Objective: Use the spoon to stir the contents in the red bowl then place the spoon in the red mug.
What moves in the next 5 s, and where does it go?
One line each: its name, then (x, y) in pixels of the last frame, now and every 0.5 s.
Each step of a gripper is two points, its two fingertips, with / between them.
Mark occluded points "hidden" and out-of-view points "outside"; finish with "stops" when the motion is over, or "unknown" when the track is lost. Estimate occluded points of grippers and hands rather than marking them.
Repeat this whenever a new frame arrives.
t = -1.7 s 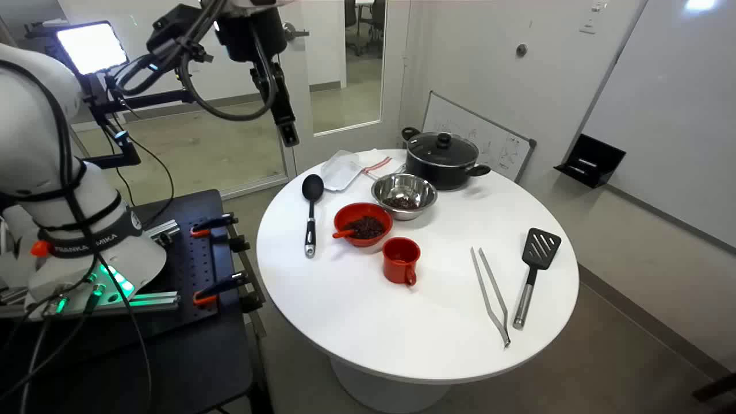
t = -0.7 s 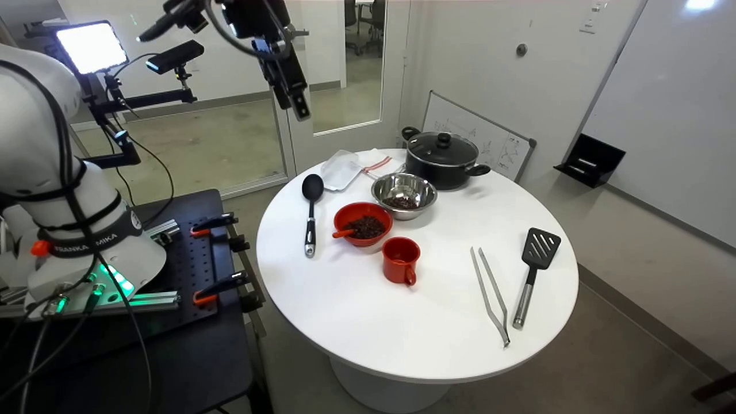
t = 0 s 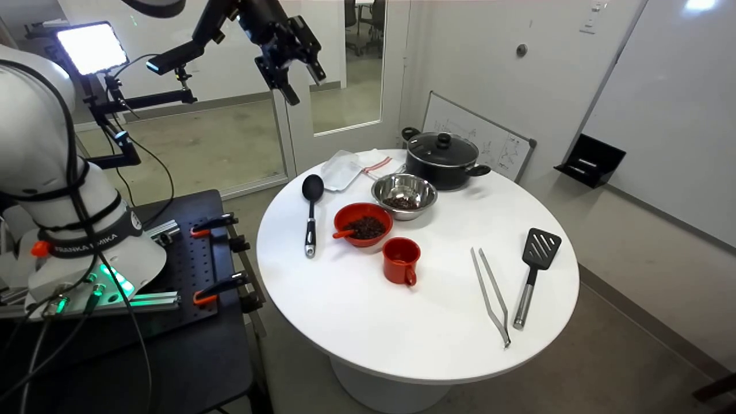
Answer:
gripper: (324, 83)/(300, 103) (328, 112)/(305, 131) (327, 116)/(307, 131) (327, 116)/(307, 131) (327, 116)/(307, 131) (327, 116)/(307, 131) (329, 109)/(305, 129) (327, 119)/(316, 129) (316, 140)/(316, 140) (317, 138)/(317, 139) (329, 127)/(314, 133)

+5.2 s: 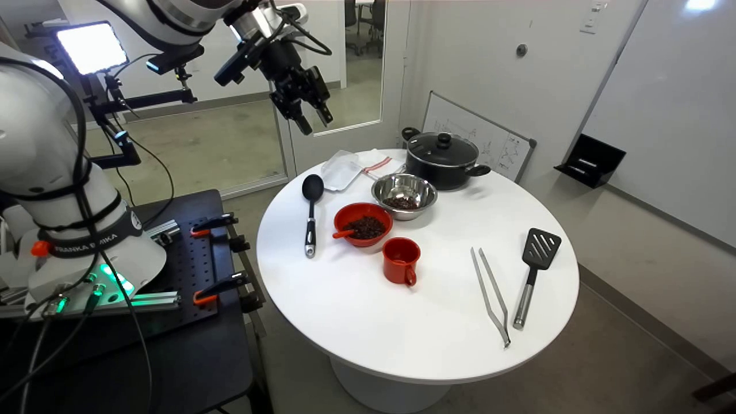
gripper: (331, 124)/(312, 132) (330, 128)/(323, 131) (327, 130)/(326, 130) (334, 132)/(334, 132) (338, 116)/(338, 116) (341, 144)/(340, 147) (341, 158)/(331, 172) (342, 173)/(319, 188) (337, 183)/(312, 197) (343, 176)/(320, 192) (340, 178)/(317, 189)

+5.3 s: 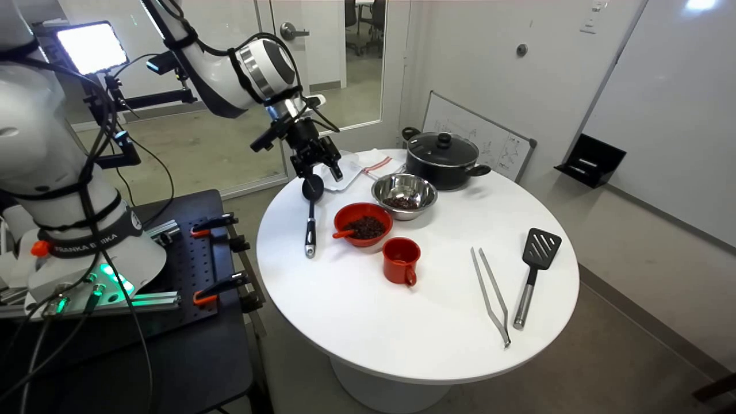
gripper: (341, 180)/(320, 189) (343, 200)/(325, 206) (337, 213)/(318, 215) (337, 216)/(316, 218) (342, 221)/(319, 225) (348, 221)/(325, 226) (359, 225)/(336, 229) (363, 230)/(339, 233) (364, 232)/(342, 235) (361, 235)/(344, 237) (359, 236)/(345, 237)

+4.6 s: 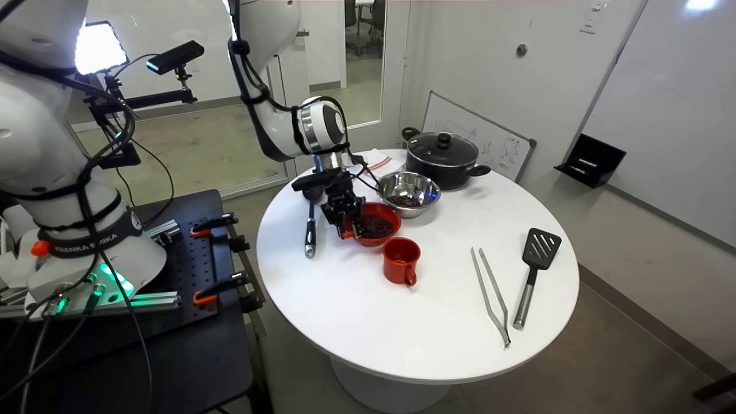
red-handled metal spoon: (363, 230) (362, 228) (360, 222) (359, 218) (358, 214) (353, 216) (348, 215) (344, 216) (340, 218) (334, 219) (332, 219)
gripper: (360, 236)/(346, 238) (358, 235)/(345, 236) (354, 231)/(349, 232) (353, 230)/(349, 231) (352, 220)/(348, 222) (345, 222)/(341, 224) (338, 221)/(334, 222) (325, 224)/(322, 223) (328, 222)/(326, 221) (320, 223)/(317, 222) (316, 223)/(313, 221)

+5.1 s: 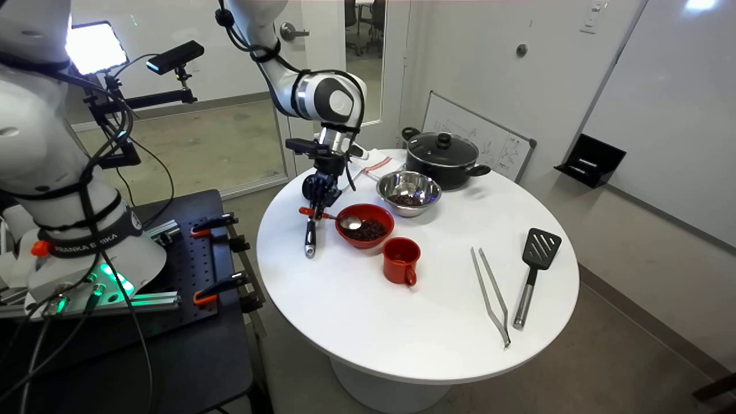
red-handled metal spoon: (331, 219) (345, 210) (344, 217) (342, 215) (342, 219) (346, 224) (350, 225) (352, 220) (355, 223) (356, 224) (349, 217)
gripper: (317, 221)/(314, 220) (332, 212)/(329, 211) (330, 220)/(327, 218) (330, 217)/(327, 216) (328, 218)/(325, 216) (335, 228)/(331, 226) (339, 233)/(336, 231) (339, 224)/(336, 222) (340, 220)/(337, 219) (346, 230)/(343, 228) (335, 216)/(331, 215)

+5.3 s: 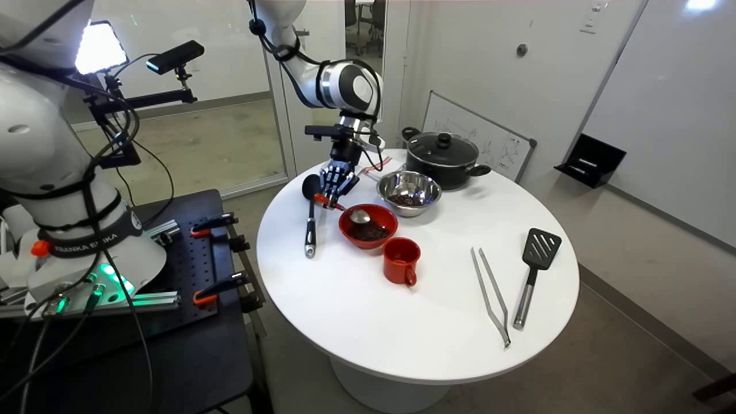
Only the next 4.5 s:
red-handled metal spoon: (343, 209) (345, 219) (353, 227) (358, 224) (357, 220) (350, 217) (347, 221) (351, 223) (357, 221) (358, 213)
gripper: (331, 210)/(327, 209) (331, 223)/(328, 222) (340, 231)/(337, 230) (349, 225)/(346, 224) (345, 223)/(341, 222) (337, 219)/(333, 218) (333, 224)/(329, 223) (341, 226)/(337, 225) (347, 224)/(343, 223) (345, 217)/(341, 216)

